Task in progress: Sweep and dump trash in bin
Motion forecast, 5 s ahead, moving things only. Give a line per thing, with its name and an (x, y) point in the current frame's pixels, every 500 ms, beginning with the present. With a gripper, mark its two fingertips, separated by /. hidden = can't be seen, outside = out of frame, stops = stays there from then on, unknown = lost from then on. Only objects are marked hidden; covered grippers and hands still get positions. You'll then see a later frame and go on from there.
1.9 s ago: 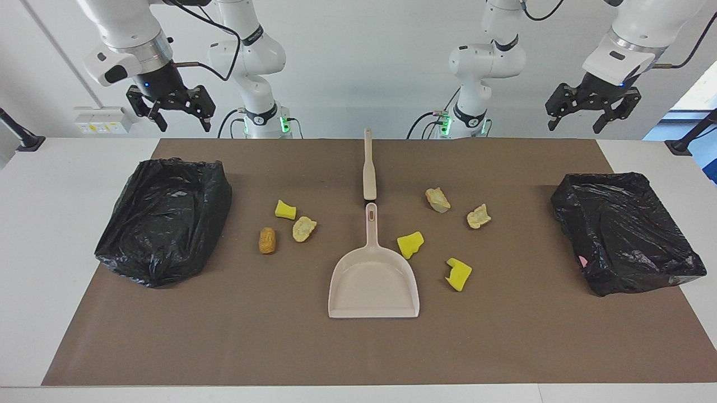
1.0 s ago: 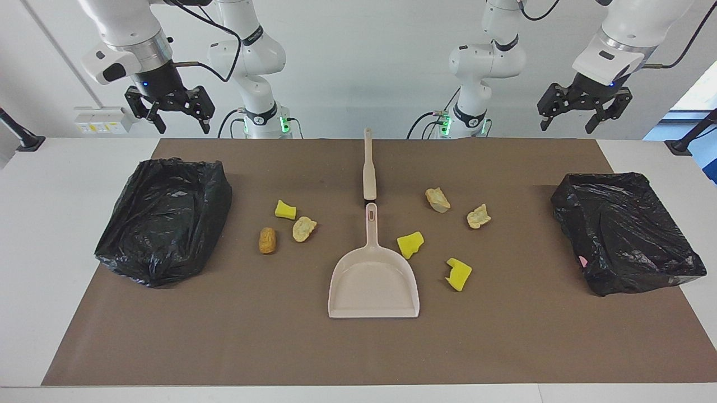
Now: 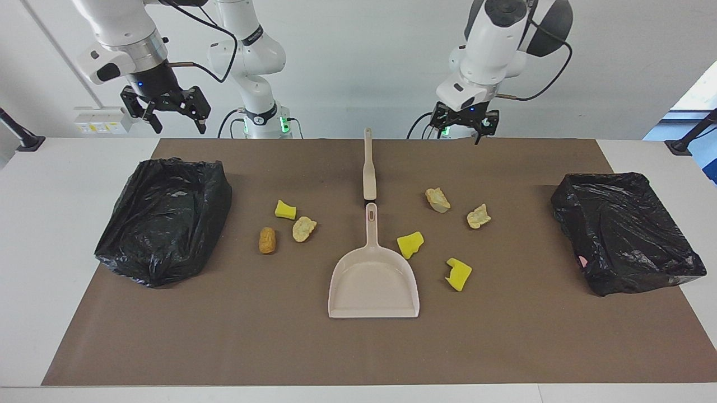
beige dustpan: (373, 278) (373, 278) (373, 278) (373, 278) (373, 278) (373, 278) (373, 278) (374, 280) (371, 283) (360, 269) (355, 244)
beige hand brush with black bristles: (369, 169) (369, 169) (369, 169) (369, 169) (369, 169) (369, 169) (373, 171) (396, 190) (412, 199) (447, 199) (488, 191)
robot's left gripper: (443, 136)/(478, 141) (397, 139)/(428, 142) (368, 141)/(395, 144) (353, 148)/(378, 151) (356, 149)/(371, 152) (363, 152)/(370, 154) (372, 155)/(379, 156) (395, 166)/(402, 167) (407, 173)/(415, 174) (439, 167)/(447, 168) (477, 161)/(485, 159)
robot's right gripper: (161, 131)/(202, 131) (170, 133)/(211, 133) (239, 186)/(279, 180) (291, 218)/(326, 215) (339, 210)/(371, 207) (351, 220)/(382, 217) (350, 222)/(380, 220) (361, 224)/(372, 222) (354, 231)/(365, 229) (319, 214)/(330, 209) (299, 212)/(305, 203)

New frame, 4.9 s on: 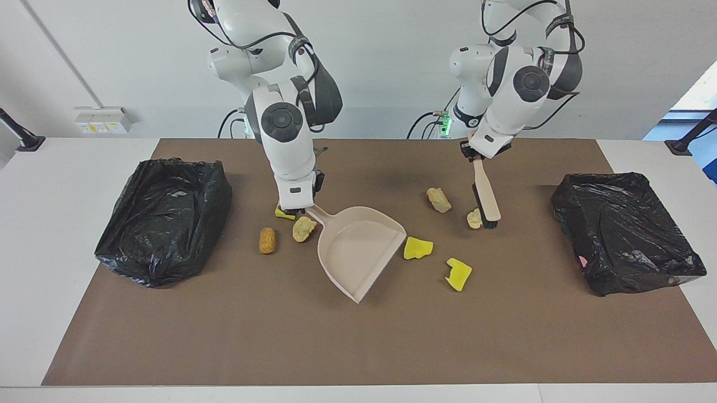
beige dustpan: (356, 246) (352, 235) (360, 230) (366, 231) stops
beige hand brush with black bristles: (484, 191) (501, 191) (480, 198) (450, 215) (417, 211) (405, 206) (437, 215) (496, 255) (493, 270) (455, 248) (425, 228)
yellow sponge piece: (418, 247) (418, 247) (418, 247) (417, 248) (382, 240) (357, 232) stops
notched yellow sponge piece: (458, 274) (458, 274) (458, 274) (458, 274) (455, 276) (453, 276) (453, 276) (453, 276) (453, 276) (430, 256) (403, 237)
pale bread chunk: (478, 217) (478, 217) (469, 216) (437, 228) (400, 225) (379, 222) stops
robot's left gripper: (470, 159)/(479, 159) (485, 165)/(493, 162) (461, 177)/(468, 174) (435, 186)/(443, 185) (415, 193)/(423, 193) (395, 171)/(403, 172) (427, 180)/(436, 181) (493, 222)/(503, 224) (493, 239)/(502, 241) (469, 214)/(477, 218) (426, 190)/(433, 194)
robot's right gripper: (302, 211)/(310, 203) (293, 217)/(297, 207) (306, 216)/(310, 207) (312, 215)/(315, 206) stops

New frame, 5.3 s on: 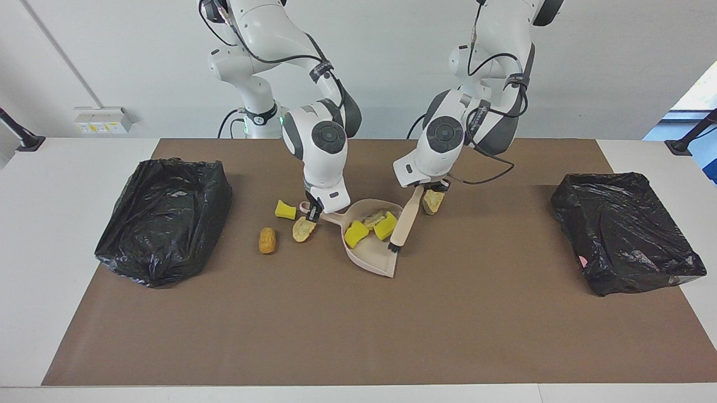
beige dustpan: (369, 234) (371, 221) (375, 210) stops
beige hand brush with black bristles: (408, 216) (429, 200) (454, 179) (444, 179) (425, 180) (401, 182) (390, 185) (400, 182) (423, 193) (415, 201) (414, 195)
yellow sponge piece: (356, 234) (361, 224) (365, 214) (364, 213) (362, 213) (360, 212) stops
notched yellow sponge piece: (385, 226) (392, 219) (397, 205) (396, 205) (392, 207) (378, 210) (371, 209) stops
pale bread chunk: (432, 200) (432, 200) (432, 200) (429, 202) (420, 205) (398, 213) (392, 218) (402, 221) (401, 220) (397, 219) (391, 218)
pale bread chunk: (375, 221) (377, 209) (379, 197) stops
robot's left gripper: (417, 185)/(425, 189) (420, 165)/(429, 166) (438, 152)/(446, 149) (429, 156)/(436, 153) (409, 159)/(416, 157) (383, 157)/(391, 156) (381, 160)/(389, 160) (388, 154)/(396, 155) (416, 163)/(424, 162) (412, 175)/(420, 176) (398, 169)/(406, 171)

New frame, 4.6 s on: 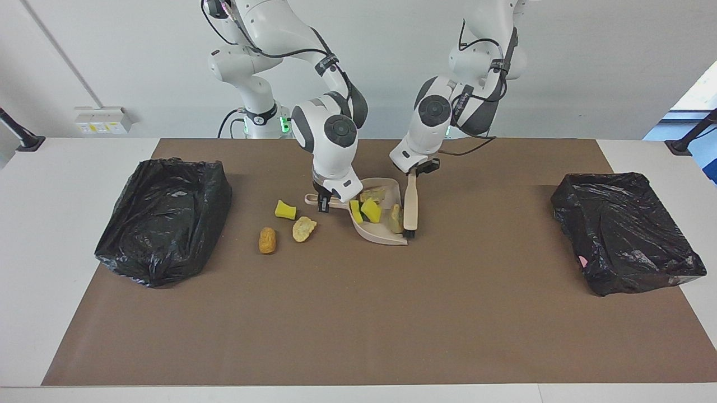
beige dustpan: (373, 210) (373, 210) (372, 211) (355, 215) (317, 220) (258, 219) (190, 213) (144, 204) (132, 197) (125, 196) (120, 195)
beige hand brush with black bristles: (411, 201) (414, 194) (417, 183) (412, 166) (396, 152) (387, 150) stops
yellow sponge piece: (356, 212) (356, 212) (355, 212) (337, 214) (295, 218) (233, 215) (164, 206) (115, 195) (116, 191) (118, 192) (133, 197)
notched yellow sponge piece: (371, 209) (369, 209) (367, 210) (350, 214) (310, 218) (248, 215) (178, 206) (132, 198) (134, 194) (136, 195) (149, 199)
pale bread chunk: (395, 218) (390, 218) (387, 218) (371, 222) (332, 229) (269, 229) (197, 224) (151, 216) (150, 208) (150, 208) (168, 217)
pale bread chunk: (373, 196) (373, 196) (372, 197) (358, 199) (325, 205) (270, 204) (205, 197) (160, 189) (155, 182) (161, 183) (172, 192)
robot's left gripper: (408, 174)/(416, 175) (401, 167)/(409, 169) (410, 157)/(418, 157) (399, 140)/(407, 138) (381, 130)/(388, 130) (379, 131)/(386, 131) (379, 132)/(386, 132) (368, 142)/(389, 144) (387, 175)/(417, 177) (462, 180)/(499, 182) (529, 151)/(571, 154)
robot's right gripper: (321, 209)/(322, 200) (321, 209)/(322, 200) (321, 209)/(322, 200) (306, 210)/(308, 201) (254, 208)/(259, 198) (197, 197)/(204, 187) (127, 186)/(136, 177) (76, 170)/(86, 162) (54, 165)/(62, 156) (47, 168)/(55, 159) (43, 169)/(50, 159)

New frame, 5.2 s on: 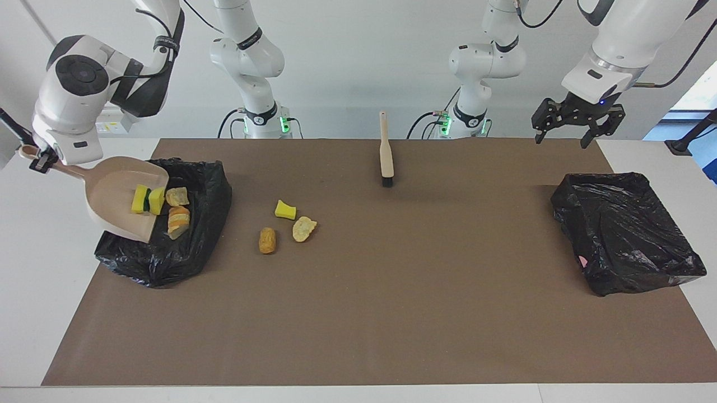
beige dustpan: (119, 195) (114, 187) (111, 184) (126, 181) (170, 181) (246, 197) (310, 225) (349, 241) (373, 245) (386, 251) (389, 253)
yellow sponge piece: (141, 199) (147, 193) (156, 213) (152, 218) (146, 222) stops
robot's left gripper: (541, 140)/(583, 143) (543, 124)/(586, 128) stops
robot's right gripper: (42, 169)/(49, 159) (36, 157)/(44, 146) (31, 154)/(39, 143) (32, 130)/(43, 121) (95, 128)/(107, 121) (198, 141)/(210, 137) (287, 166)/(299, 164) (339, 186)/(351, 185) (368, 192)/(379, 192) (386, 196)/(396, 195) (386, 205)/(396, 205)

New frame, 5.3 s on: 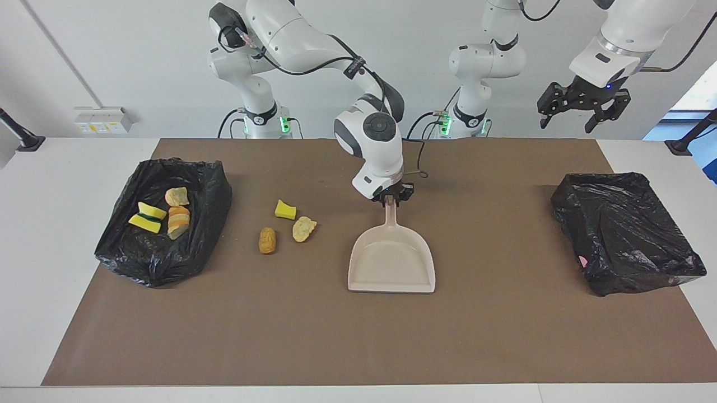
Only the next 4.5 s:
robot's left gripper: (545, 125)/(587, 129) (542, 125)/(584, 129) (534, 130)/(576, 135) (487, 159)/(527, 166) (427, 184)/(461, 190) (385, 199)/(415, 204) (377, 204)/(406, 208) (384, 212)/(398, 214) (387, 213)/(397, 214) (392, 213)/(403, 215)
robot's right gripper: (385, 205)/(397, 205) (373, 205)/(403, 204) (364, 168)/(395, 167) (364, 134)/(393, 132) (368, 133)/(394, 132) (371, 126)/(396, 126) (370, 126)/(394, 125) (376, 127)/(386, 127) stops

